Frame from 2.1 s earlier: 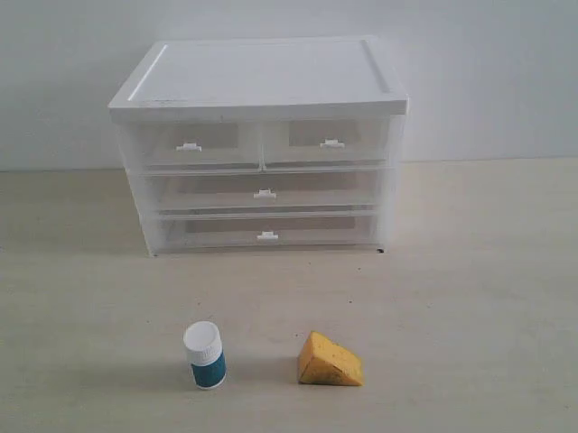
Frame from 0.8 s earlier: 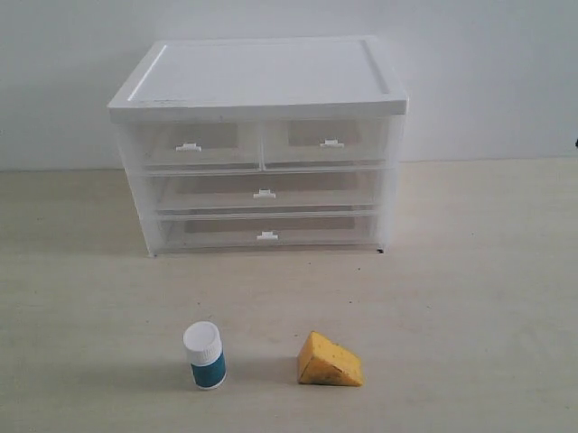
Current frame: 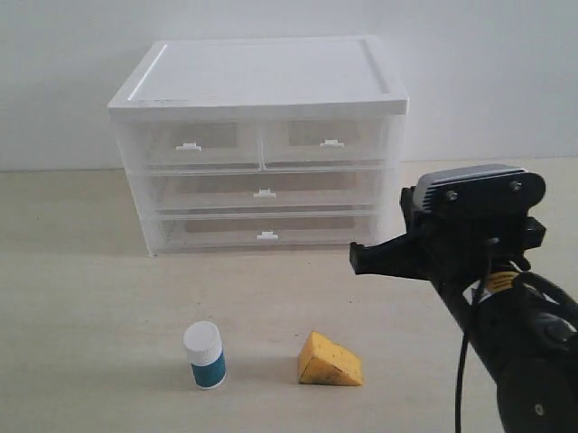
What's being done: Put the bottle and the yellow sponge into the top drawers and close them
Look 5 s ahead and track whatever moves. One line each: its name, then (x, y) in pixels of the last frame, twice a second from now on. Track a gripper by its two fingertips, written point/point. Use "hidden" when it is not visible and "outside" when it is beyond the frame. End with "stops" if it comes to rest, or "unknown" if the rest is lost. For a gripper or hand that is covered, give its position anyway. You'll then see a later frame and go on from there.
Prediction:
small clear plastic drawer: (325, 135) (325, 135) (325, 135) (325, 135) (325, 135) (325, 135) (326, 138) (328, 146) (331, 157) (331, 164) (334, 168)
robot's right gripper: (406, 197)/(406, 197) (361, 173)/(367, 172) (298, 173)/(356, 165) (295, 150)/(351, 146) (314, 142)/(369, 137) (305, 145)/(359, 137) (318, 142)/(342, 138) (317, 166)/(342, 162) (317, 185)/(344, 181) (315, 192)/(346, 188) (287, 227)/(355, 218)

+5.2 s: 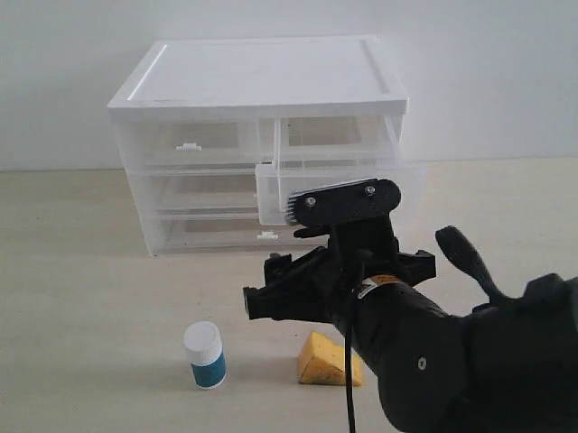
yellow sponge wedge: (329, 362) (329, 362) (329, 362) (329, 362) (329, 362) (329, 362) (327, 359) (323, 349) (322, 346) (312, 367) (288, 395)
robot's right gripper: (277, 262)/(345, 248) (263, 353)/(264, 353) (361, 410)/(361, 409) (336, 391)/(343, 296) (340, 402)/(347, 327) (334, 390)/(335, 320) (319, 374)/(321, 314) (318, 363)/(319, 331) (318, 361)/(318, 331) (315, 376)/(316, 346) (286, 414)/(287, 381)

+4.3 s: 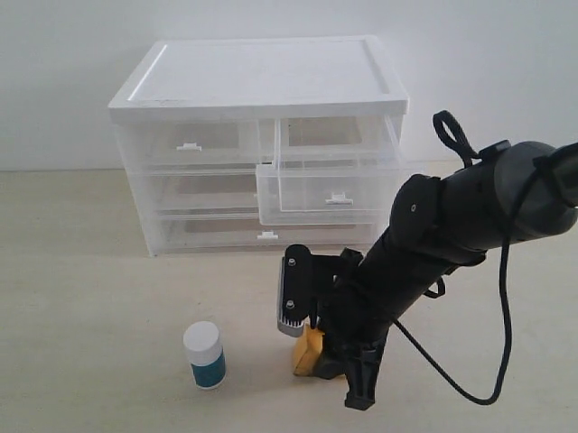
white bottle with teal label: (205, 355) (205, 355) (205, 355) (205, 355) (205, 355) (205, 355) (205, 355) (205, 355) (205, 355) hidden (191, 283)
yellow sponge wedge: (322, 355) (298, 384) (280, 404) (277, 412) stops
robot's right gripper: (319, 373)/(318, 343) (303, 394)/(305, 363) (272, 431)/(272, 397) outside/(273, 379) (236, 399)/(254, 326) (182, 332)/(228, 273) (173, 341)/(222, 281) (182, 359)/(228, 300) (192, 353)/(226, 307) (200, 343)/(218, 316) (170, 294)/(194, 267)

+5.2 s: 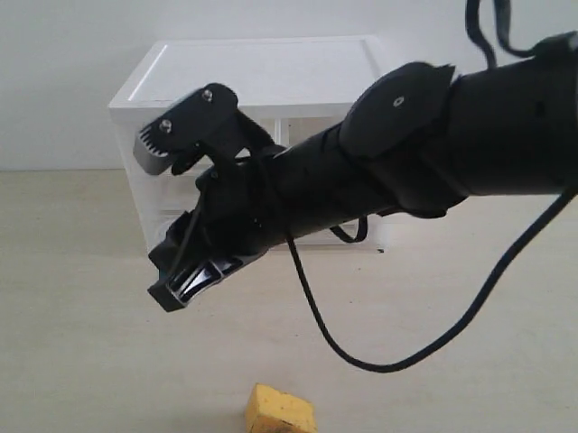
white bottle with teal label: (179, 250) (292, 130) (315, 131) (319, 149) (302, 163) (298, 166) (298, 166) (298, 166) (298, 167) (298, 168) (323, 177)
robot's right gripper: (158, 261)/(184, 234) (281, 107)/(311, 101) (314, 102)/(342, 110) (306, 118)/(346, 134) (309, 109)/(354, 123) (314, 100)/(315, 99) (288, 150)/(288, 150) (281, 138)/(281, 138) (284, 123)/(284, 123) (288, 133)/(288, 133) (352, 130)/(352, 130)

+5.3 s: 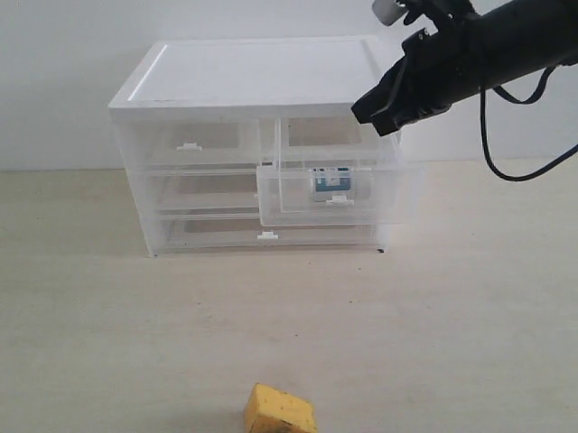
white bottle with teal label: (340, 184) (340, 184) (340, 184) (339, 177) (339, 160) (339, 157) (339, 157) (335, 134) stops
small clear plastic drawer: (335, 170) (335, 170) (335, 170) (334, 165) (333, 153) (332, 151) (332, 151) (326, 135) stops
robot's right gripper: (353, 112)/(353, 112) (342, 140)/(342, 140) (349, 229)/(349, 229) (342, 194)/(342, 194) (338, 155)/(338, 155) (335, 156)/(335, 155) (329, 168)/(329, 168) (336, 138)/(336, 138) (337, 138)/(337, 138) (349, 202)/(349, 201) (492, 219)/(492, 219)

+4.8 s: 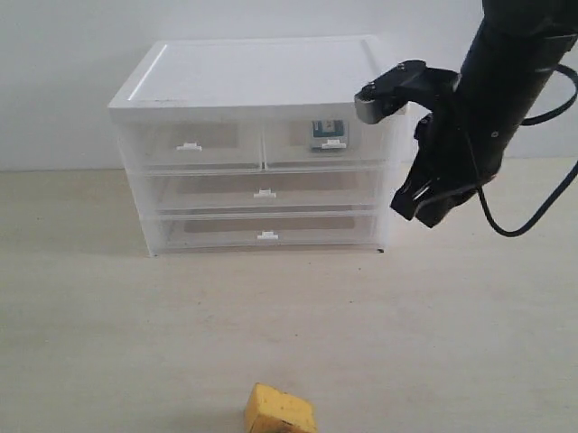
robot's right gripper: (425, 220)/(426, 220) outside outside outside outside outside outside outside stops

